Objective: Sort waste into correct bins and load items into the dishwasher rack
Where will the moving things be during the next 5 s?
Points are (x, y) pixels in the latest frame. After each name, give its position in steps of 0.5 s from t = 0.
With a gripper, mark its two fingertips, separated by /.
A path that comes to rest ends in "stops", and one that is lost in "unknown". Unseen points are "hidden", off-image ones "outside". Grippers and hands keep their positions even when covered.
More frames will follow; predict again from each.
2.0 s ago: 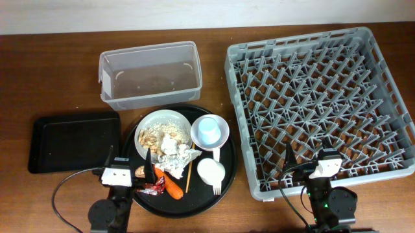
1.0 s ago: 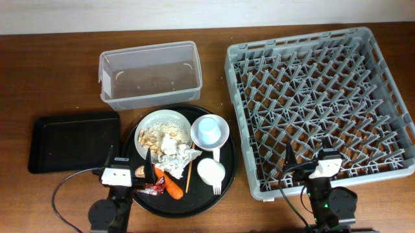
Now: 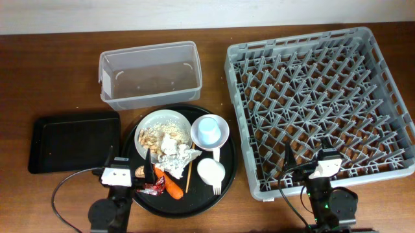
large crumpled white napkin: (173, 164) (173, 164) (173, 164) (176, 163) (180, 153) (177, 112) (167, 84) (167, 91) stops
small white tissue wad: (169, 144) (169, 144) (169, 144) hidden hidden (174, 151) (174, 151) (174, 151) (168, 123) (157, 70) (152, 83)
robot's left gripper: (112, 147)/(148, 149) (110, 150)/(147, 153) (123, 145)/(157, 148) (158, 155)/(187, 160) (178, 163)/(178, 163) (166, 101)/(166, 101) (143, 77)/(162, 78) (162, 147)/(180, 149) (167, 150)/(167, 150) (146, 76)/(156, 75) (166, 144)/(194, 143)
robot's right gripper: (288, 142)/(321, 139) (292, 151)/(326, 147) (284, 156)/(316, 157) (285, 152)/(319, 155) stops

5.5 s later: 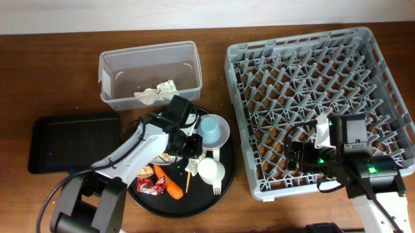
twisted white tissue: (194, 160) (192, 166) (169, 88) (168, 72) (172, 71) stops
red foil wrapper: (151, 186) (151, 186) (151, 186) (151, 186) (154, 173) (160, 142) (167, 111) (171, 93) stops
light blue cup: (209, 130) (209, 130) (209, 130) (209, 130) (209, 130) (209, 130) (209, 130) (209, 130) (209, 130) (209, 130) (232, 120)
robot's left gripper: (187, 150)/(202, 152) (193, 154)/(193, 154) (151, 74)/(151, 74) (139, 134)/(162, 129) (148, 189)/(171, 189) (164, 132)/(164, 132) (145, 84)/(164, 79) (127, 168)/(158, 159) (123, 179)/(155, 170) stops
robot's right gripper: (286, 153)/(319, 156) (286, 153)/(319, 156) (286, 153)/(319, 156) (286, 153)/(319, 156) (286, 154)/(319, 157) (286, 154)/(319, 157) (286, 156)/(319, 159) (256, 150)/(287, 145) (198, 129)/(225, 119) (196, 135)/(222, 124) (202, 132)/(218, 126)

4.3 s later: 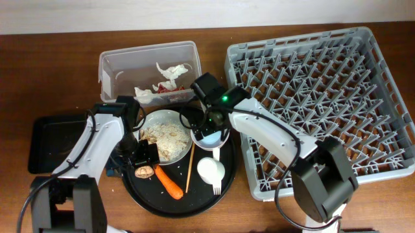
light blue cup: (209, 130) (209, 130) (266, 104) (302, 111) (334, 125) (365, 139) (371, 142) stops
white cup: (211, 171) (211, 171) (211, 171) (211, 171) (211, 171) (211, 171) (211, 171) (215, 153) (257, 132) (322, 117) (376, 103)
robot's right gripper: (197, 131)/(224, 119) (201, 132)/(217, 125) (223, 101)/(241, 97) (382, 123)/(398, 136) (369, 122)/(393, 143) (255, 133)/(281, 128) (195, 175)/(220, 158) (203, 170)/(218, 161) (325, 84)/(346, 90) (387, 88)/(403, 99) (367, 93)/(394, 112)

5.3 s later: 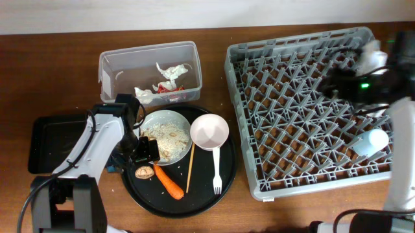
pink bowl: (209, 132) (209, 132) (209, 131) (235, 106) (387, 54) (393, 47) (388, 61) (379, 63) (362, 66) (357, 66) (363, 66)
robot's right gripper: (317, 87)/(348, 98) (213, 144)/(239, 138) (217, 144)/(227, 142) (244, 102)/(244, 102) (404, 62)/(405, 62) (404, 52)/(405, 52) (396, 68)/(396, 68) (386, 70)/(386, 70) (360, 77)/(365, 77) (332, 82)/(353, 83) (355, 72)/(371, 77)

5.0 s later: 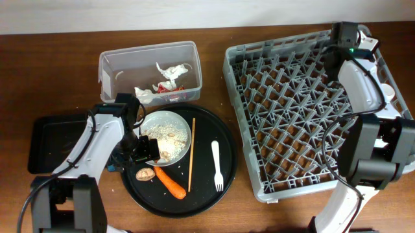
light blue cup: hidden (372, 130) hidden (372, 130) hidden (348, 161) (353, 158) stops
white cup: (378, 99) (375, 88) (374, 87) hidden hidden (370, 124) hidden hidden hidden hidden hidden
pink bowl: (364, 66) hidden hidden (340, 61) (344, 71) (349, 83) (348, 79) hidden (348, 83) (351, 84) (355, 84)
grey dishwasher rack: (320, 111) (320, 112) (320, 112) (320, 112) (315, 114) (309, 116) (308, 117) (309, 116) (309, 116) (313, 116) (316, 116)
grey plate with food scraps: (163, 138) (163, 138) (163, 138) (163, 138) (147, 141) (126, 146) stops
round black tray: (179, 161) (179, 161) (179, 161) (179, 161) (166, 161) (148, 161) stops
rectangular black tray: (75, 142) (75, 142) (75, 142) (75, 142) (63, 143) (46, 144) stops
orange carrot: (171, 183) (171, 183) (171, 183) (171, 183) (161, 184) (149, 184) stops
brown walnut-like food scrap: (145, 174) (145, 174) (145, 174) (145, 174) (135, 179) (122, 186) stops
wooden chopstick: (191, 155) (191, 155) (191, 155) (191, 155) (177, 153) (159, 150) stops
white plastic fork: (217, 166) (217, 166) (217, 166) (217, 166) (204, 160) (187, 151) stops
robot's right gripper: (353, 71)/(370, 77) (351, 70)/(357, 72) (338, 72)/(347, 75) (346, 100)/(347, 100) (283, 159)/(286, 159) (283, 149)/(288, 150) (327, 76)/(343, 80) (336, 77)/(353, 81) (337, 88)/(357, 94) (334, 80)/(358, 85) (355, 78)/(375, 86)

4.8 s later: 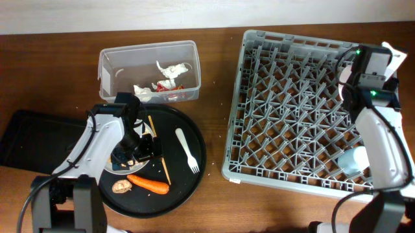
light blue cup: (355, 161) (355, 161) (355, 161) (355, 161) (355, 161) (355, 161) (355, 161) (358, 159) (362, 156) (365, 154) (365, 154)
pink bowl: (355, 84) hidden hidden (386, 81) hidden (361, 94) (361, 94) (361, 92) (360, 90) stops
robot's left gripper: (131, 169)/(161, 160) (131, 168)/(161, 159) (131, 168)/(161, 159) (131, 168)/(161, 159) (131, 168)/(161, 159) (131, 168)/(161, 159) (131, 167)/(162, 158) (131, 167)/(162, 158) (131, 167)/(162, 158) (136, 159)/(157, 157) (142, 164)/(154, 164)
robot's right gripper: (373, 75)/(391, 84) (315, 84)/(333, 88) (336, 82)/(359, 88) (348, 86)/(372, 92) (347, 96)/(371, 103) (302, 131)/(334, 143) (282, 158)/(282, 158) (240, 155)/(240, 155) (247, 157)/(252, 157) (248, 149)/(256, 149) (249, 150)/(256, 150)

